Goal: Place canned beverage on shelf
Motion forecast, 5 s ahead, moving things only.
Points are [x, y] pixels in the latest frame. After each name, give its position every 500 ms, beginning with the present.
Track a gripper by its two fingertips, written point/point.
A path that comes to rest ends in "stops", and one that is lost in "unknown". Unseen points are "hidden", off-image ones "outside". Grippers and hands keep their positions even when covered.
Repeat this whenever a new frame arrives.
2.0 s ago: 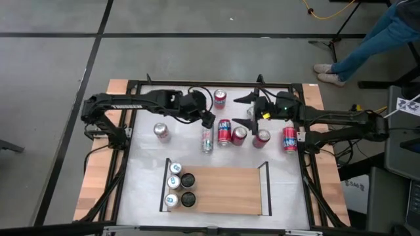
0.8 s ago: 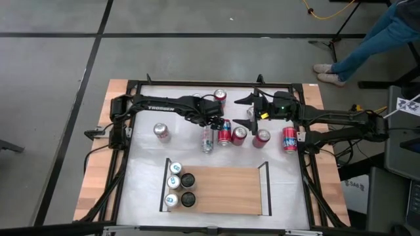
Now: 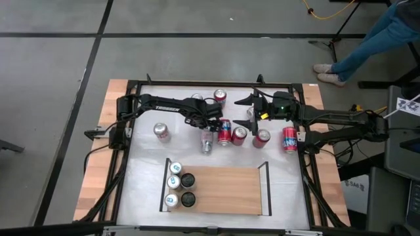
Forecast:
silver can with black end: [207, 141] [206, 140] [205, 140] [205, 139] [205, 138] [205, 139] [204, 139] [203, 140] [201, 140] [201, 138] [201, 131]
robot's left gripper: [202, 127]/[212, 130] [202, 127]/[213, 130] [202, 125]/[212, 129] [203, 125]/[212, 129] [203, 125]/[213, 130] [204, 126]/[214, 130] [204, 125]/[214, 130] [203, 128]/[212, 133] [204, 129]/[212, 133] [204, 127]/[211, 131] [206, 117]/[214, 122]

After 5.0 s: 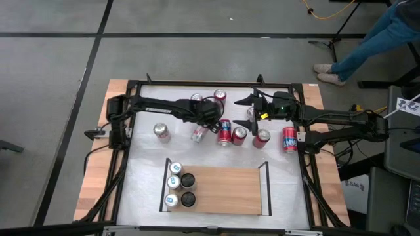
silver can with black end: [201, 131] [195, 122] [204, 120] [211, 120] [212, 123] stops
robot's left gripper: [206, 117]/[214, 122] [201, 101]/[209, 108] [213, 107]/[218, 114] [219, 110]/[220, 120] [220, 114]/[221, 125] stops
robot's right gripper: [233, 120]/[234, 103] [233, 120]/[235, 103] [233, 119]/[234, 102] [230, 108]/[234, 93] [221, 110]/[226, 97] [221, 108]/[226, 97] [213, 120]/[220, 107] [212, 121]/[219, 108] [210, 123]/[218, 110] [211, 122]/[216, 113] [211, 123]/[215, 114]

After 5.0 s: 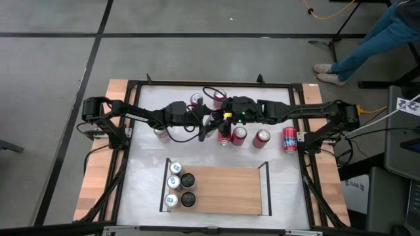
silver can with black end: [212, 125] [212, 125] [212, 125] [216, 121] [221, 119] [216, 128] [206, 154] [202, 163] [200, 166] stops
robot's left gripper: [220, 113]/[221, 125] [220, 113]/[221, 125] [220, 111]/[221, 126] [219, 111]/[221, 127] [217, 112]/[219, 127] [201, 106]/[203, 122] [185, 105]/[186, 122] [186, 112]/[186, 130] [187, 117]/[185, 134] stops
robot's right gripper: [211, 123]/[215, 114] [211, 123]/[215, 115] [211, 122]/[215, 114] [215, 119]/[219, 109] [220, 116]/[224, 106] [217, 124]/[220, 113] [203, 155]/[203, 143] [199, 167]/[199, 156] [198, 168]/[198, 156] stops

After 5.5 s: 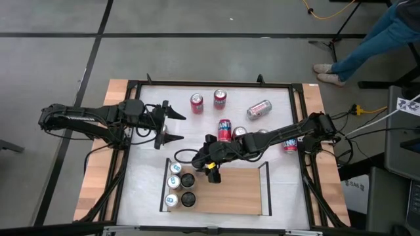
robot's right gripper: [196, 169]/[196, 155] [195, 172]/[194, 157] [196, 169]/[194, 154] [220, 161]/[220, 146] [213, 169]/[214, 155] [209, 168]/[211, 154] [205, 170]/[207, 157] [201, 169]/[203, 156] [203, 171]/[204, 158] [209, 166]/[210, 153] [219, 158]/[220, 143]

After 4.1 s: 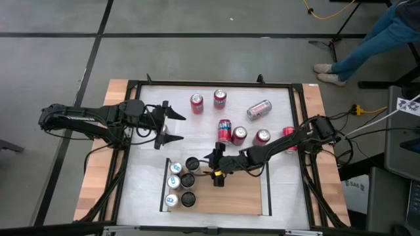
silver can with red lettering: [162, 132] [162, 132] [162, 132] [162, 132] [162, 132] [162, 132] [162, 132] [162, 132] [162, 132] [165, 131] [174, 127]
robot's left gripper: [186, 120]/[184, 137] [186, 120]/[184, 137] [185, 113]/[186, 130] [179, 108]/[182, 124] [158, 117]/[164, 131] [152, 118]/[158, 132] [153, 123]/[159, 137] [159, 124]/[166, 137] [160, 125]/[165, 136] [163, 124]/[167, 134] [170, 118]/[174, 129]
robot's right gripper: [203, 171]/[204, 158] [211, 165]/[212, 151] [221, 155]/[222, 140] [227, 149]/[229, 134] [228, 150]/[229, 135] [228, 150]/[229, 135] [228, 150]/[229, 135] [228, 150]/[230, 135] [228, 150]/[230, 135] [228, 149]/[230, 134] [226, 141]/[228, 127]

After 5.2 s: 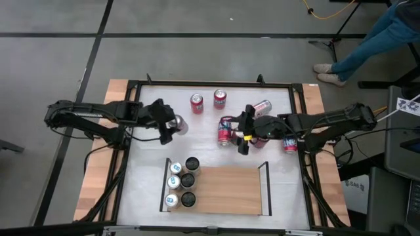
silver can with red lettering: [178, 125] [199, 126] [208, 142] [217, 157] [214, 170] [215, 179] [216, 181] stops
robot's left gripper: [176, 117]/[179, 128] [199, 116]/[200, 128] [217, 128]/[217, 141] [217, 146]/[217, 160] [216, 160]/[216, 174] [218, 170]/[217, 184] [216, 170]/[216, 184] [218, 170]/[218, 185] [218, 172]/[218, 187] stops

